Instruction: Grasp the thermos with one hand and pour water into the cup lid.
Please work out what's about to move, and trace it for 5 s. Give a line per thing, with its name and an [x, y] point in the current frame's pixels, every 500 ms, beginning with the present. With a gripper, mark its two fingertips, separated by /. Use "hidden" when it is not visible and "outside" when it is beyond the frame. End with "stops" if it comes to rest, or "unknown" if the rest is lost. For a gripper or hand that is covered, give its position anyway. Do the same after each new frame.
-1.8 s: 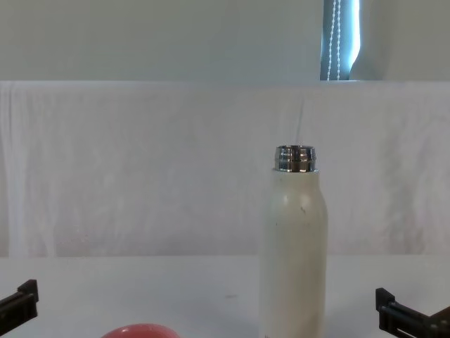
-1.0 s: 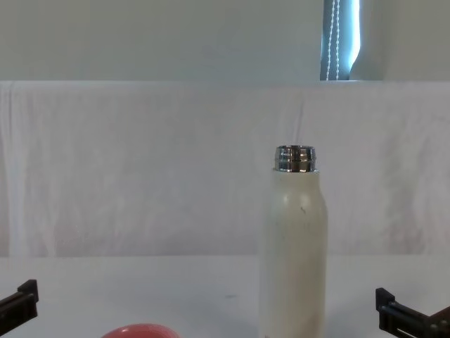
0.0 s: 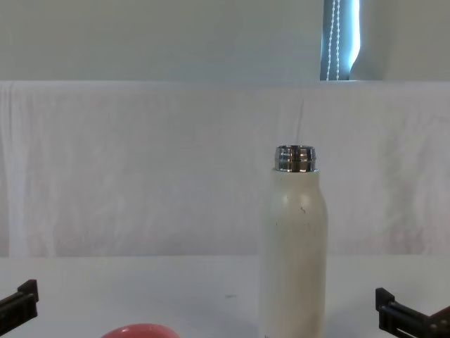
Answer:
robot's right gripper: [377, 283]/outside [349, 264]/[413, 256] [320, 257]/[381, 248] [304, 253]/[365, 245] [285, 253]/[343, 244] [274, 254]/[332, 245] [267, 250]/[324, 242] [264, 251]/[319, 243] [266, 257]/[320, 248] [265, 255]/[318, 246] [258, 250]/[311, 242]

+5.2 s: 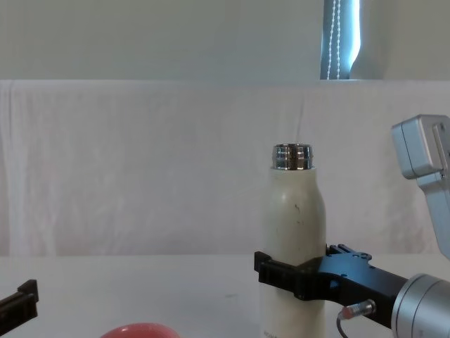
white thermos bottle: [293, 258] [295, 258] [295, 258] [296, 258] [295, 257] [295, 236] [296, 229] [297, 227] [297, 227] [297, 226] [296, 218]
robot's right gripper: [257, 250]/[310, 242] [259, 250]/[312, 242] [260, 251]/[312, 242] [259, 252]/[311, 244] [260, 252]/[310, 245] [258, 224]/[309, 217] [259, 217]/[310, 209] [259, 217]/[310, 209] [259, 218]/[310, 209] [259, 217]/[310, 209] [259, 210]/[310, 196]

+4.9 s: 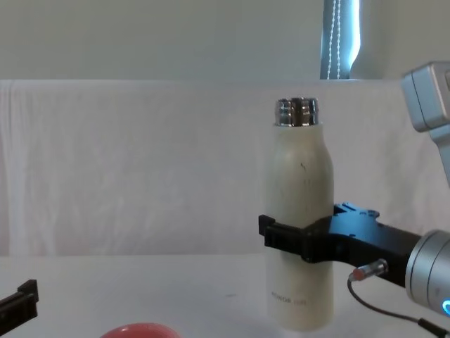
white thermos bottle: [299, 220] [286, 213] [276, 211] [273, 226] [269, 239] [266, 245] [262, 251] [259, 256] [251, 262] stops
robot's right gripper: [261, 212]/[312, 200] [248, 208]/[298, 179] [237, 231]/[282, 185] [247, 251]/[284, 192] [250, 270]/[278, 205] [250, 280]/[272, 211] [247, 289]/[262, 218] [248, 295]/[257, 222] [242, 302]/[248, 228] [243, 302]/[245, 230] [243, 298]/[244, 226]

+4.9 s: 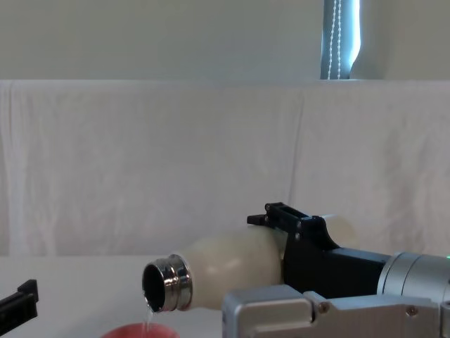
white thermos bottle: [250, 262] [250, 254] [253, 244] [253, 243] [253, 241] [254, 239] [254, 236] [254, 232] [256, 227] [261, 214] [276, 209]
robot's right gripper: [243, 300]/[244, 227] [244, 292]/[244, 220] [246, 282]/[247, 210] [246, 276]/[246, 205] [246, 277]/[247, 205] [245, 278]/[251, 206] [239, 276]/[251, 203] [237, 274]/[250, 201] [238, 262]/[258, 190] [243, 248]/[272, 181] [257, 228]/[300, 176]

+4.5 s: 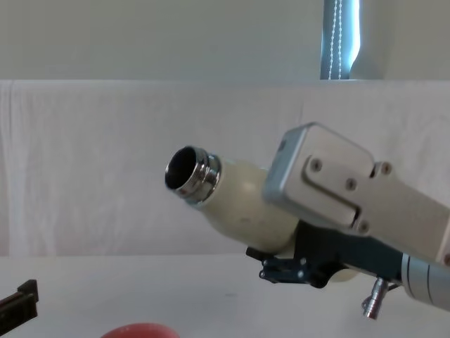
white thermos bottle: [261, 214] [276, 209] [291, 204] [305, 200] [309, 207] [311, 220] [310, 235] [300, 239] [293, 245] [290, 251] [288, 255]
robot's right gripper: [243, 248]/[272, 181] [257, 228]/[300, 176] [258, 218]/[306, 181] [265, 201]/[315, 182] [269, 200]/[318, 191] [276, 213]/[323, 205] [277, 225]/[323, 219] [266, 226]/[313, 221] [258, 236]/[305, 230] [256, 242]/[303, 236] [254, 247]/[301, 240]

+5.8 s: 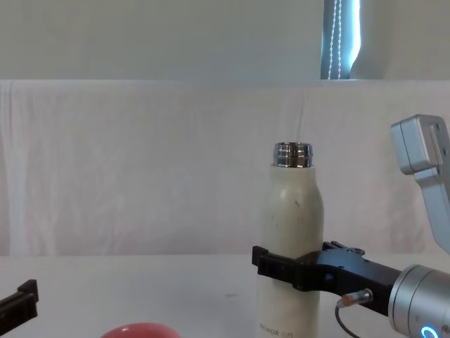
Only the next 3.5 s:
robot's right gripper: [256, 245]/[305, 239] [262, 243]/[311, 237] [269, 237]/[319, 230] [284, 238]/[336, 232] [316, 244]/[371, 236] [345, 263]/[407, 250] [353, 280]/[418, 265] [340, 311]/[408, 292]

